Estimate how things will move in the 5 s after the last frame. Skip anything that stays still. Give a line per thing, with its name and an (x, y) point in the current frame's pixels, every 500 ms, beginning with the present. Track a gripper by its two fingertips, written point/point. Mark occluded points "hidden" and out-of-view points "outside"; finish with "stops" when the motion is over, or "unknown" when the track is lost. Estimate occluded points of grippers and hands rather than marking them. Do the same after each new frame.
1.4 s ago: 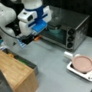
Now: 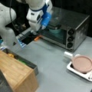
glass oven door with handle: (51, 32) (51, 32) (51, 32) (51, 32) (51, 32) (51, 32) (51, 32) (51, 32) (49, 33) (47, 36) (45, 39)
gripper: (42, 28)/(48, 18) (47, 18)/(53, 10) (48, 18)/(55, 10) (48, 21)/(54, 12) (48, 23)/(54, 13) (50, 21)/(55, 12) (51, 20)/(57, 11) (50, 22)/(56, 13) (47, 29)/(52, 20) (46, 31)/(50, 21) (40, 40)/(43, 30)

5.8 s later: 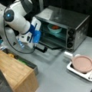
glass oven door with handle: (44, 42) (44, 47) stops
gripper: (37, 43)/(41, 33) (34, 45)/(38, 35) (34, 44)/(38, 33) (36, 43)/(39, 33) (38, 42)/(40, 32) (39, 42)/(40, 31) (42, 42)/(43, 32) (44, 40)/(45, 31) (46, 39)/(46, 30) stops

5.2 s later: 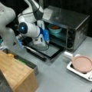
metal oven tray: (56, 32) (55, 32) (55, 33) (55, 33) (55, 33) (55, 33) (55, 33) (55, 33) (55, 33) (55, 33) (54, 34)
mint green bowl: (55, 28) (54, 28) (54, 29) (54, 29) (54, 29) (54, 29) (54, 29) (54, 29) (54, 29) (54, 29) (53, 30)
orange toy food: (55, 27) (55, 28) (54, 28) (54, 28) (54, 28) (55, 28) (55, 28) (55, 28) (55, 28) (54, 29) (53, 30)
gripper: (46, 39)/(45, 30) (48, 40)/(45, 31) (49, 40)/(45, 32) (49, 40)/(45, 31) (49, 39)/(45, 31) (48, 35)/(47, 33) (48, 35)/(47, 33) (48, 35)/(47, 33) (48, 35)/(47, 33) (48, 35)/(47, 33) (47, 35)/(46, 34)

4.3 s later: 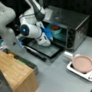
metal oven tray: (55, 33) (54, 34) (53, 35) (52, 36) (52, 36) stops
mint green bowl: (54, 29) (53, 30) (52, 31) (51, 32) (51, 32) stops
orange toy food: (55, 28) (54, 29) (52, 30) (51, 31) stops
gripper: (48, 35)/(47, 33) (47, 35)/(47, 33) (45, 37)/(44, 36) (43, 39)/(43, 37) (43, 39)/(43, 37) (43, 39)/(43, 37) (44, 42)/(42, 35) (44, 43)/(41, 34) (43, 42)/(40, 33) (42, 41)/(41, 31) (43, 39)/(43, 29)

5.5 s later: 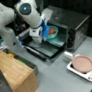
gripper: (43, 38)/(46, 28) (43, 38)/(46, 28) (43, 38)/(46, 28) (43, 38)/(46, 28) (43, 38)/(46, 28) (43, 38)/(46, 28) (44, 38)/(48, 28) (44, 38)/(47, 29) (44, 40)/(47, 31) (44, 41)/(47, 32) (44, 41)/(47, 32)

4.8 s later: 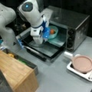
mint green bowl: (50, 32) (50, 32) (49, 33) (49, 33) (48, 31) (48, 30) (49, 31) (48, 32) (48, 31) (53, 32) (65, 37)
orange toy food: (51, 32) (51, 32) (50, 32) (49, 33) (49, 30) (48, 29) (49, 30) (48, 31) (48, 30) (53, 32) (64, 37)
gripper: (44, 41)/(47, 32) (45, 41)/(47, 33) (46, 39)/(47, 36) (46, 38)/(46, 37) (45, 36)/(45, 35) (45, 34)/(45, 33) (45, 35)/(45, 35) (44, 36)/(44, 36) (44, 35)/(44, 35) (48, 36)/(48, 36) (58, 41)/(58, 40)

